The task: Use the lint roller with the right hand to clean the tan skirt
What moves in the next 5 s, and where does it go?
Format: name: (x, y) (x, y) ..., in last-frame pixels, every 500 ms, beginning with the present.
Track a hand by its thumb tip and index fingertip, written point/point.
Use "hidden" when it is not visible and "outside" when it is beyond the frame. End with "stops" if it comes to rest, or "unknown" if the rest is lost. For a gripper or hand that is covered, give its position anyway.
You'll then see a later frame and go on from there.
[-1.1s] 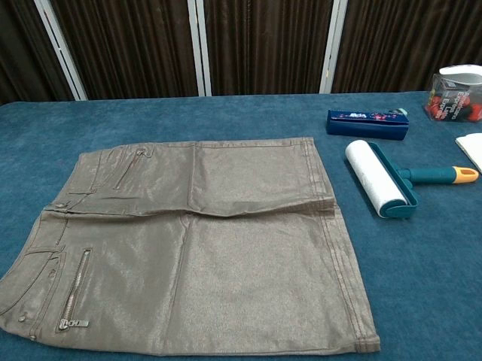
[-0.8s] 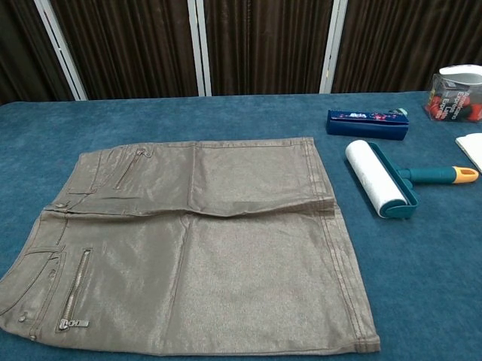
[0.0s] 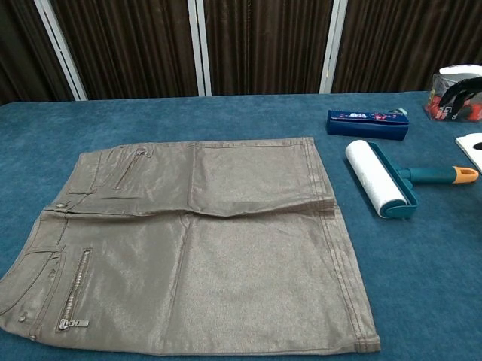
teal lint roller with white roll: (398, 178) (398, 178) (398, 178) (398, 171) (391, 153) (344, 144) (276, 172) (263, 189) (307, 157) (298, 167) (261, 198)
right robot hand: (474, 147)/(439, 107) (423, 180)/(394, 149) (416, 186)/(389, 160) (414, 174)/(395, 157) (410, 155)/(389, 138) (367, 138)/(344, 122) (301, 157)/(279, 146) (286, 179)/(265, 171) (327, 152)/(308, 147) (316, 160)/(297, 156) (279, 191)/(258, 185)

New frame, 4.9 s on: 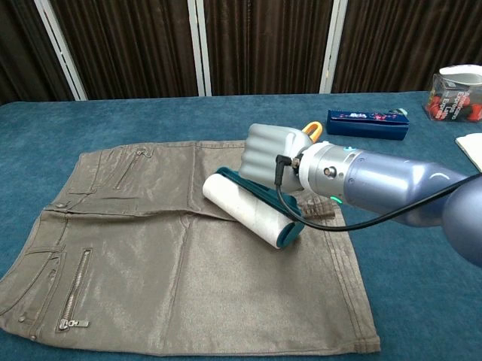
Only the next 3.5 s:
teal lint roller with white roll: (262, 196) (255, 209) (302, 176) (315, 171) (278, 214) (267, 227) (334, 166) (393, 160)
right robot hand: (280, 188)/(260, 183) (273, 202)/(251, 195) (318, 170)/(298, 163) (331, 166)/(312, 158) (294, 208)/(270, 198) (283, 221)/(258, 211) (350, 159)/(330, 153) (415, 152)/(396, 145)

